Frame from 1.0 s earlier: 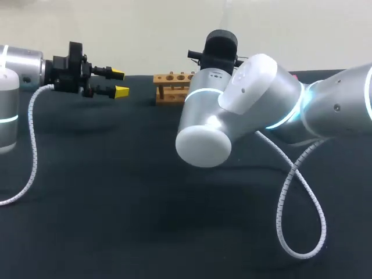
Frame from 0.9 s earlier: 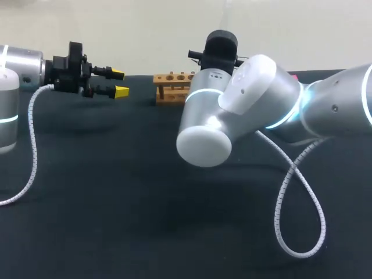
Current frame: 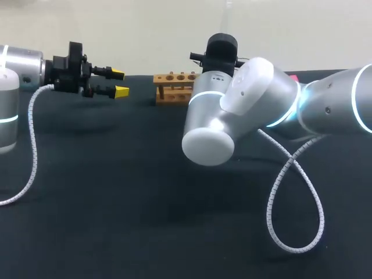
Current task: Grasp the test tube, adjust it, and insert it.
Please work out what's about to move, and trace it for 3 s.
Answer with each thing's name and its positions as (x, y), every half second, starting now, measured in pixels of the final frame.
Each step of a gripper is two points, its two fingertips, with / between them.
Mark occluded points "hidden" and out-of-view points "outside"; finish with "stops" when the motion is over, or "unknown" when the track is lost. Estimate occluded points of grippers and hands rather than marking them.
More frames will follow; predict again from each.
clear test tube: (223, 38) (223, 42) (221, 48) (219, 56) (217, 59) (216, 61) (214, 63)
robot's right gripper: (218, 39)/(226, 41) (218, 43)/(225, 44) (216, 50)/(223, 51) (213, 59)/(221, 60) stops

